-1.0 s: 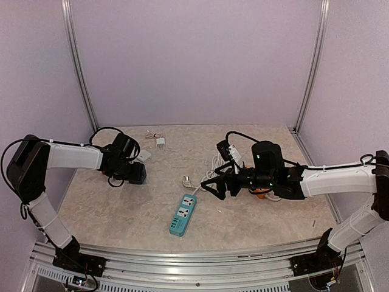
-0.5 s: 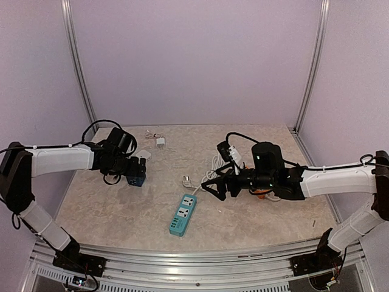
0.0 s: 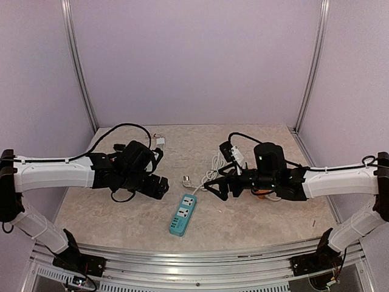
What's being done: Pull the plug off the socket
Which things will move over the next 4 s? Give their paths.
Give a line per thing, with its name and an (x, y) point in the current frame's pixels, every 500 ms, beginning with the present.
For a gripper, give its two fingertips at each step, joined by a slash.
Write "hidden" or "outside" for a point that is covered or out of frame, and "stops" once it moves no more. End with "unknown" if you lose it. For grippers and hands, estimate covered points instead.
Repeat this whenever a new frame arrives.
teal power strip: (183, 215) (192, 216) (207, 217) (225, 218) (234, 214) (232, 210) stops
robot's left gripper: (147, 181)/(168, 189) (152, 216)/(164, 223) (174, 216)/(185, 223) (201, 202)/(212, 208) (206, 183)/(217, 187) (199, 174)/(217, 180) (177, 154)/(199, 162) (147, 184)/(169, 191) (149, 195)/(171, 201)
robot's right gripper: (205, 185)/(219, 171) (208, 185)/(222, 172) (212, 183)/(226, 170) (221, 178)/(236, 166) (226, 180)/(241, 168) (227, 179)/(242, 167) (229, 177)/(244, 165) (231, 203)/(243, 190) (232, 205)/(243, 193)

